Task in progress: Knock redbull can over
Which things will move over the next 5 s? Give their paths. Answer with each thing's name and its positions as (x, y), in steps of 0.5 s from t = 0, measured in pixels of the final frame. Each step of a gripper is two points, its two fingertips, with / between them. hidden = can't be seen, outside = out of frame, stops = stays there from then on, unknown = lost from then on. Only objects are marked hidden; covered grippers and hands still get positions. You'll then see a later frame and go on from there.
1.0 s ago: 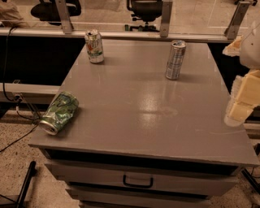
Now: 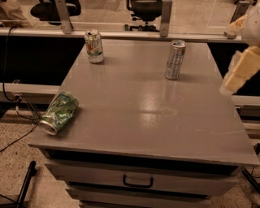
slim silver Red Bull can: (175, 60) (175, 60) (175, 60) (175, 60) (175, 60) (174, 60) (169, 59) (170, 57) (173, 57) (181, 59) (188, 63)
robot gripper with yellow fingers: (225, 92)/(227, 32) (202, 60)/(215, 13) (189, 51)/(204, 13) (181, 53)/(193, 21) (175, 58)/(187, 30) (169, 58)/(179, 37) (159, 50)/(162, 40) (159, 48)/(162, 39) (156, 49)/(161, 40) (160, 55)/(164, 44) (164, 64)/(167, 52)

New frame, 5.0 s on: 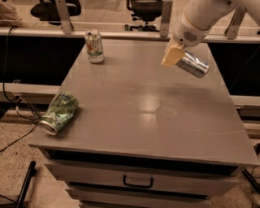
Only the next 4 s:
slim silver Red Bull can: (188, 63) (180, 69) (173, 73) (170, 78) (170, 88) (170, 89) stops
robot gripper with yellow fingers: (164, 64)/(167, 52) (158, 74)/(159, 62) (152, 78)/(153, 66) (150, 84)/(150, 71) (149, 96)/(150, 83) (148, 100)/(150, 81) (147, 103)/(149, 79) (150, 107)/(153, 70) (154, 106)/(157, 66)

